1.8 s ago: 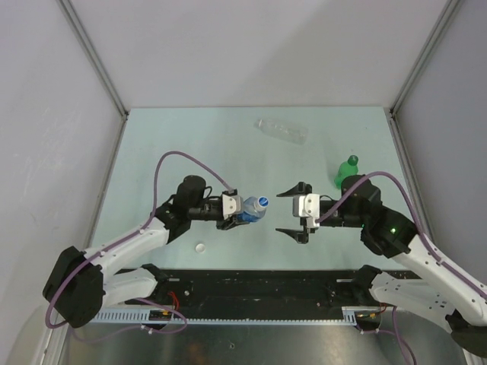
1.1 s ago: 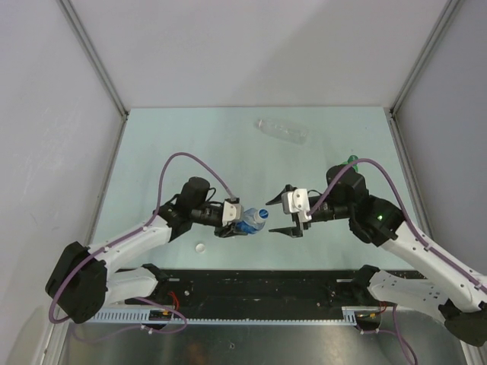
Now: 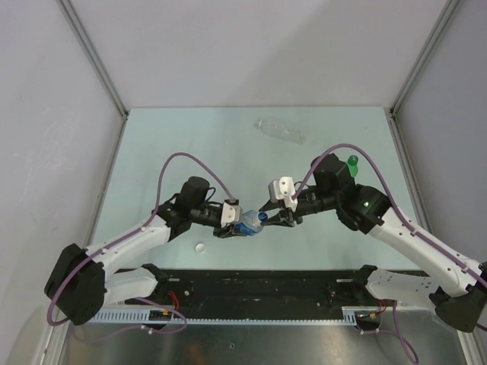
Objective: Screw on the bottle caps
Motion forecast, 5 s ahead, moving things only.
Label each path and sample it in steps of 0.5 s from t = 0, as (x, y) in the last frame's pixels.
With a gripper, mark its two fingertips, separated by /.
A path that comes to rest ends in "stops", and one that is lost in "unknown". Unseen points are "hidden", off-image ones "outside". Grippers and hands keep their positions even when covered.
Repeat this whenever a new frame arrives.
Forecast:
blue-labelled bottle with blue cap: (249, 223) (246, 206) (243, 194) (244, 188) (245, 183) (248, 180) (252, 181) (254, 205) (256, 215) (255, 216) (252, 213)
robot's left gripper: (249, 222)/(247, 234) (244, 208)/(245, 220) (237, 197)/(242, 208) (233, 196)/(240, 205) (234, 189)/(242, 199) (242, 184)/(249, 193) (249, 183)/(255, 193) (250, 205)/(252, 217) (251, 214)/(251, 226) (251, 216)/(250, 228) (250, 218)/(249, 230)
robot's right gripper: (261, 222)/(259, 212) (253, 206)/(254, 196) (248, 184)/(253, 176) (250, 177)/(257, 173) (251, 168)/(258, 165) (251, 168)/(262, 163) (252, 179)/(273, 160) (271, 219)/(275, 185) (271, 229)/(268, 204) (266, 222)/(264, 204) (264, 217)/(263, 207)

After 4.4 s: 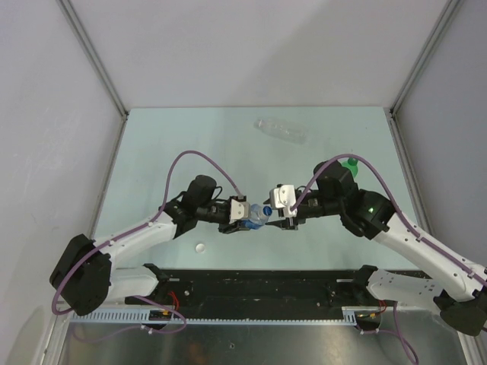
blue-labelled bottle with blue cap: (256, 217) (252, 214) (246, 202) (241, 181) (241, 174) (244, 167) (248, 170) (252, 191) (255, 213) stops
robot's left gripper: (251, 216)/(250, 228) (250, 218)/(250, 230) (240, 200)/(244, 212) (228, 184)/(236, 193) (226, 181)/(234, 189) (234, 174)/(243, 182) (243, 166)/(252, 174) (255, 190)/(258, 202) (256, 213)/(256, 226) stops
robot's right gripper: (266, 223)/(264, 204) (264, 218)/(264, 207) (254, 199)/(256, 189) (245, 170)/(252, 166) (246, 162)/(253, 161) (245, 163)/(259, 159) (248, 167)/(272, 154) (269, 215)/(278, 180) (269, 224)/(271, 196) (262, 223)/(262, 203) (261, 217)/(261, 206)

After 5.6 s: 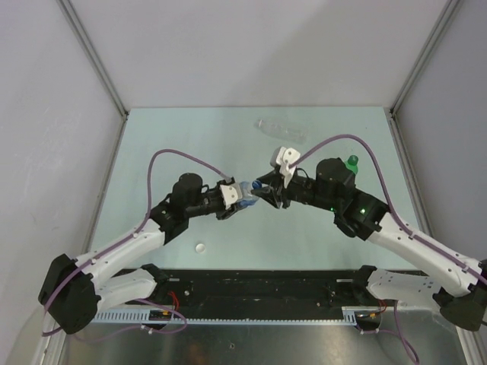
blue-labelled bottle with blue cap: (247, 194) (244, 182) (246, 177) (251, 178) (256, 207) (257, 219) (258, 222) (258, 223) (255, 216) (246, 190) (246, 178)
robot's left gripper: (244, 194)/(248, 206) (229, 186)/(237, 195) (237, 178)/(245, 187) (246, 174)/(253, 185) (252, 205)/(254, 218) (253, 216)/(253, 229) (254, 218)/(253, 231) (254, 219)/(253, 232) (253, 215)/(252, 228) (234, 192)/(239, 202) (223, 185)/(231, 194)
robot's right gripper: (252, 190)/(256, 181) (250, 167)/(257, 165) (243, 165)/(259, 159) (249, 192)/(265, 166) (274, 220)/(281, 187) (272, 230)/(270, 209) (268, 233)/(265, 214) (267, 231)/(265, 215) (265, 222)/(264, 211) (253, 182)/(260, 177) (257, 163)/(264, 165)

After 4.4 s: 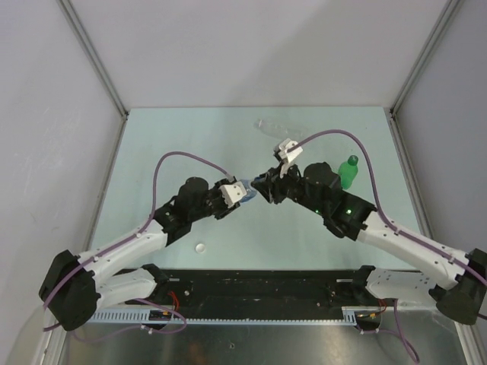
blue-labelled bottle with blue cap: (246, 191) (246, 180) (251, 171) (255, 171) (255, 192) (254, 211) (254, 216) (254, 216) (253, 194) (258, 179) (258, 175)
robot's left gripper: (234, 192)/(240, 203) (223, 185)/(231, 194) (235, 179)/(243, 187) (243, 175)/(251, 184) (250, 193)/(254, 205) (253, 211)/(253, 224) (253, 213)/(252, 226) (253, 214)/(252, 227) (243, 192)/(247, 204) (242, 182)/(249, 192) (245, 176)/(253, 185)
robot's right gripper: (253, 182)/(260, 177) (257, 163)/(264, 165) (255, 163)/(271, 162) (255, 173)/(278, 161) (282, 209)/(298, 180) (271, 223)/(274, 193) (265, 223)/(265, 202) (264, 219)/(264, 209) (260, 187)/(264, 180) (272, 163)/(279, 164) (267, 164)/(291, 164)

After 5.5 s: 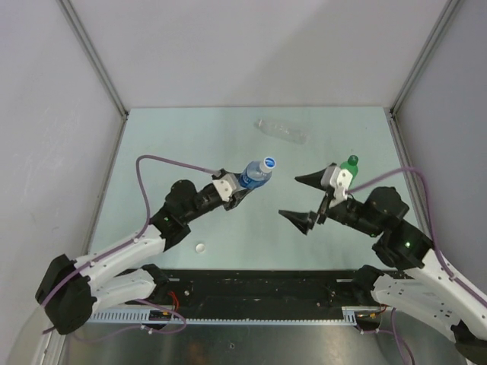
blue-labelled bottle with blue cap: (256, 174) (257, 192) (258, 210) (258, 207) (257, 188) (259, 175) (259, 186) (259, 210) (260, 218) (258, 205) (256, 188)
robot's left gripper: (247, 175)/(254, 186) (253, 209)/(254, 222) (254, 212)/(253, 225) (254, 212)/(253, 225) (244, 192)/(248, 204) (240, 181)/(247, 191) (247, 183)/(254, 194) (253, 203)/(256, 216) (254, 211)/(255, 224) (254, 212)/(255, 225) (240, 188)/(246, 199)
robot's right gripper: (279, 209)/(294, 178) (275, 228)/(278, 196) (273, 228)/(273, 208) (272, 223)/(272, 212) (266, 191)/(270, 183) (270, 163)/(277, 164) (263, 179)/(284, 163) (277, 234)/(279, 198) (274, 237)/(272, 210) (269, 223)/(268, 211) (266, 180)/(272, 175)

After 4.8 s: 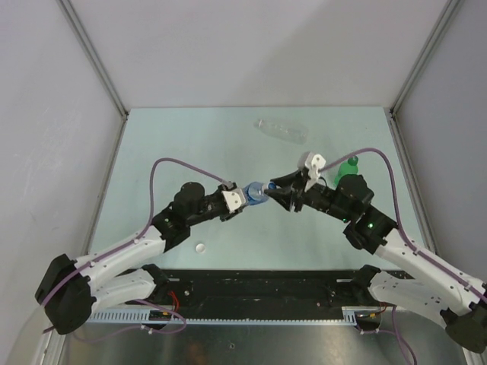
blue-labelled bottle with blue cap: (256, 192) (254, 178) (256, 175) (260, 206) (261, 220) (258, 215) (253, 179) (252, 169) (265, 177) (312, 183) (348, 189)
robot's left gripper: (245, 192)/(249, 203) (233, 183)/(241, 191) (240, 179)/(248, 188) (256, 205)/(258, 217) (257, 214)/(257, 227) (255, 211)/(256, 224) (233, 184)/(240, 193) (236, 177)/(245, 185) (237, 169)/(258, 188) (230, 170)/(254, 186) (220, 171)/(245, 181)
robot's right gripper: (265, 190)/(270, 182) (265, 168)/(271, 169) (264, 168)/(286, 159) (278, 238)/(277, 202) (276, 237)/(273, 215) (268, 221)/(267, 209) (258, 171)/(265, 169) (255, 159)/(266, 157) (260, 162)/(269, 160) (319, 171)/(329, 171) (357, 179)/(368, 182)

